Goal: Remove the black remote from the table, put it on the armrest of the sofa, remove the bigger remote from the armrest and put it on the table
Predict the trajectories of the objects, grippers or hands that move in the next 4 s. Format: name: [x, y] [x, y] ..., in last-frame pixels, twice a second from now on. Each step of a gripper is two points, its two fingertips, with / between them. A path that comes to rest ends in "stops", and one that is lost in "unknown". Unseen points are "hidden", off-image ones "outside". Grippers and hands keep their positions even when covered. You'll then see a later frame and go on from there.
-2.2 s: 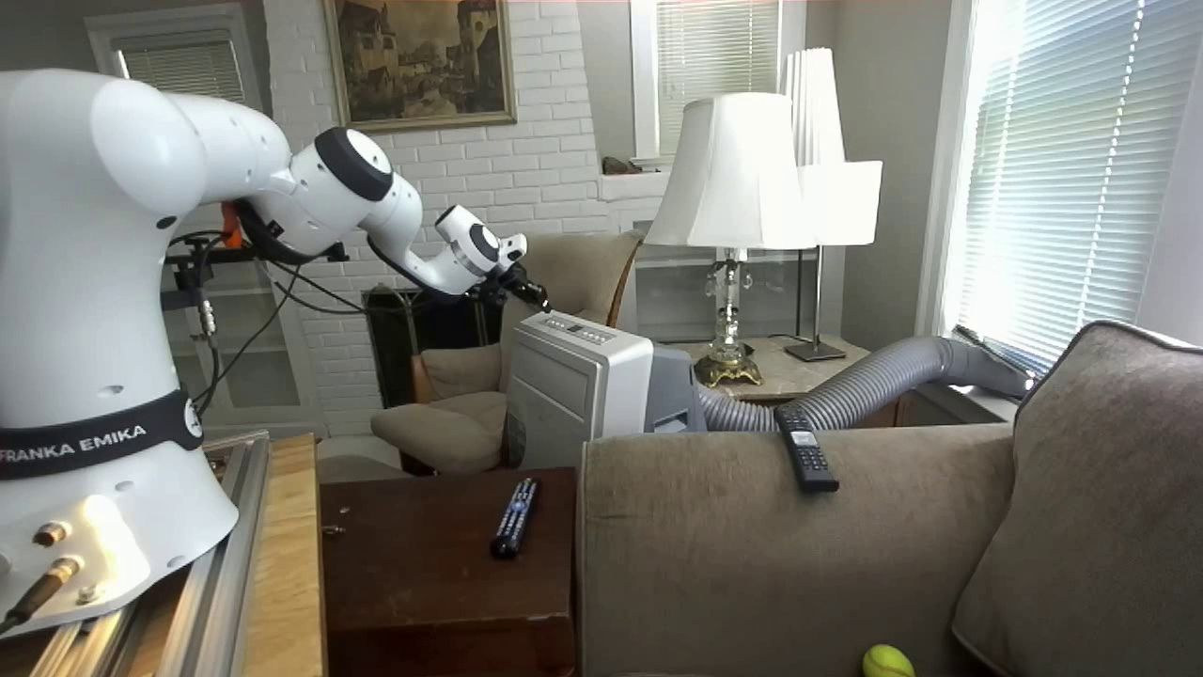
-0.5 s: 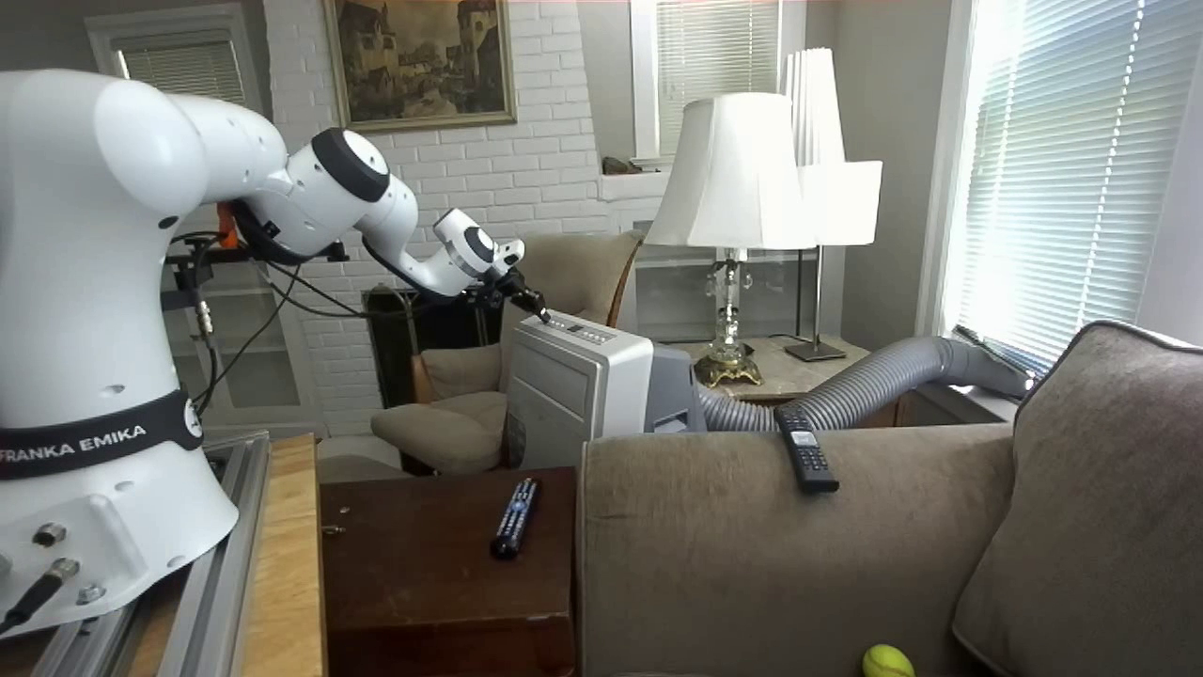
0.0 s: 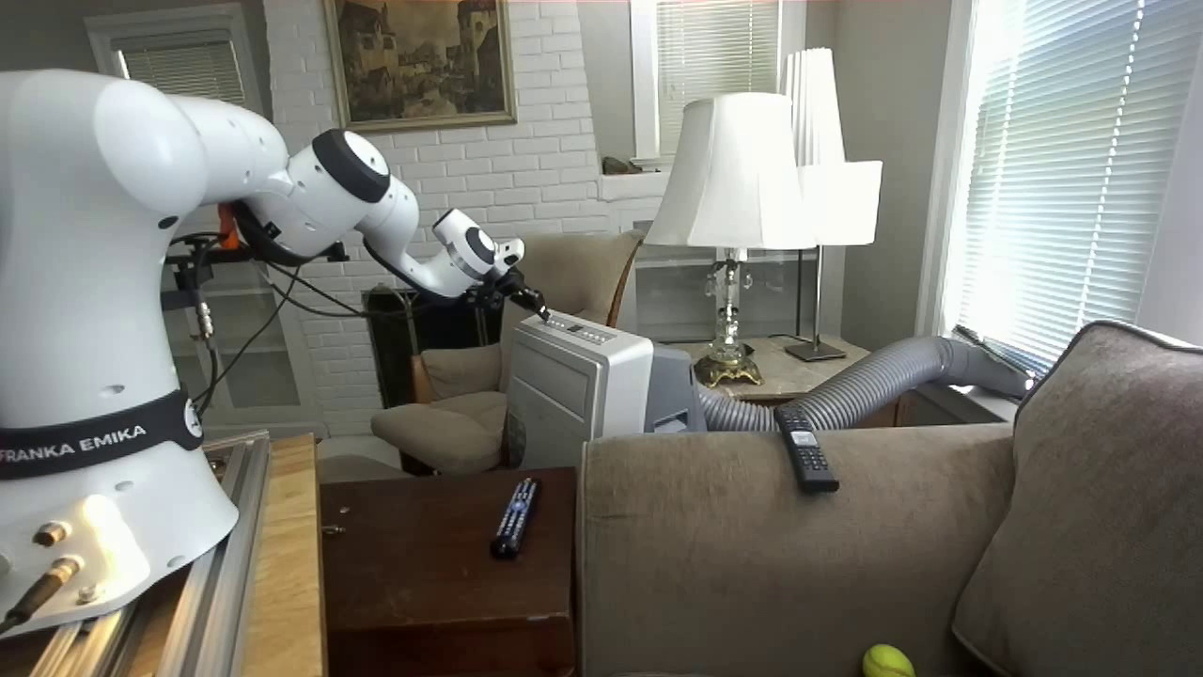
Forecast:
gripper: [546, 315]/[546, 315] [546, 315]/[546, 315] [546, 314]/[546, 314] [549, 276]/[549, 276] [579, 250]/[576, 249] [594, 214]/[577, 217] [589, 211]/[559, 220] [547, 226]/[522, 232] [513, 251]/[498, 256]

